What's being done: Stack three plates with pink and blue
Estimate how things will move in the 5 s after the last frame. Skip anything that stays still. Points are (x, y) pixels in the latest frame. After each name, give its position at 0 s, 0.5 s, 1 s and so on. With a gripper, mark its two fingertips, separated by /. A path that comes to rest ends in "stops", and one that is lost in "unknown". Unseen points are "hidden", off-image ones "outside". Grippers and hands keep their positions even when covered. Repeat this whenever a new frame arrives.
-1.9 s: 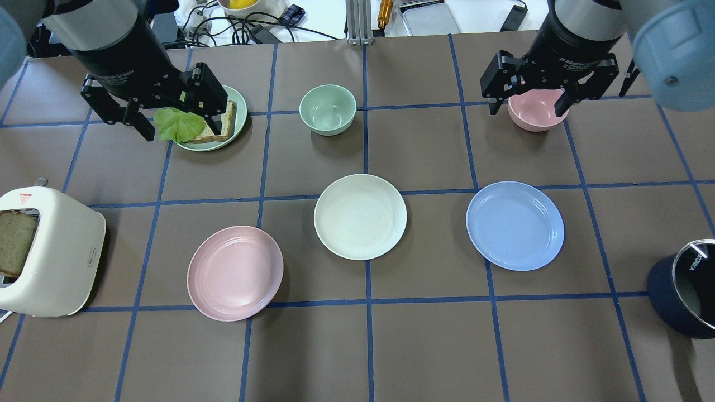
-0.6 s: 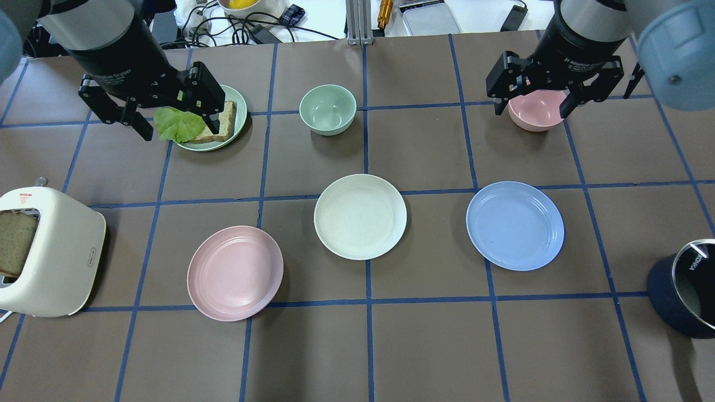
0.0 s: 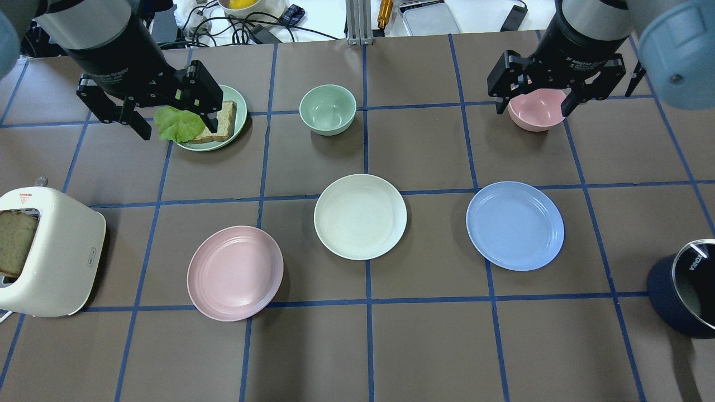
pink plate: (235, 272) (235, 272) (235, 272) (235, 272) (235, 272) (235, 272) (235, 272) (234, 278) (229, 262) (228, 230) (266, 211)
blue plate: (515, 226) (515, 226) (515, 226) (515, 226) (515, 226) (515, 226) (515, 226) (514, 225) (516, 218) (527, 195) (531, 179)
robot's left gripper: (152, 135)/(213, 128) (152, 135)/(214, 128) (151, 135)/(213, 128) (157, 139)/(217, 132) (195, 183)/(247, 177) (240, 245)/(284, 240) (260, 274)/(298, 272) (275, 284)/(287, 284) (276, 261)/(280, 261) (275, 223)/(278, 223) (304, 200)/(306, 200)
robot's right gripper: (501, 109)/(560, 112) (505, 110)/(565, 110) (515, 118)/(573, 114) (567, 152)/(619, 150) (553, 198)/(597, 197) (547, 215)/(583, 216) (546, 219)/(570, 222) (553, 225)/(559, 225) (560, 218)/(562, 219) (575, 194)/(577, 194) (582, 177)/(584, 177)

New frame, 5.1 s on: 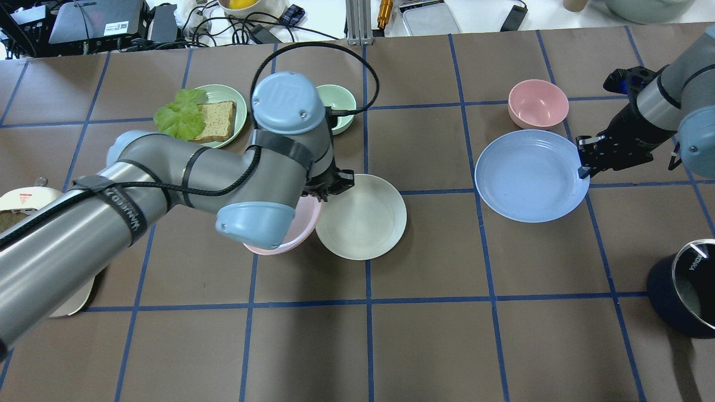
pink plate: (276, 208) (344, 205) (359, 209) stops
blue plate: (532, 175) (532, 171) (533, 170) (533, 171) (493, 170) (426, 177) (370, 196) (358, 202) (359, 213) stops
robot's left gripper: (323, 197)/(325, 197) (388, 197)/(390, 197) (397, 204)/(400, 205) (379, 194)/(408, 195) (331, 163)/(380, 164) (249, 149)/(305, 147) (209, 144)/(266, 138) (205, 143)/(263, 137) stops
robot's right gripper: (582, 175)/(584, 175) (582, 169)/(585, 170) (584, 169)/(586, 169) (583, 170)/(585, 170) (546, 171)/(548, 172) (474, 181)/(476, 181) (414, 203)/(416, 203) (401, 209)/(403, 209) (403, 193)/(418, 197) (431, 136)/(469, 145) (482, 96)/(535, 101)

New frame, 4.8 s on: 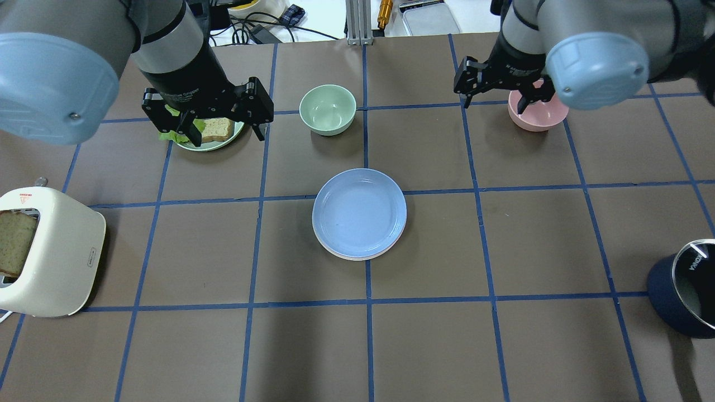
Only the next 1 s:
robot's right gripper: (470, 104)/(516, 110) (495, 93)/(554, 97) (496, 93)/(555, 97)

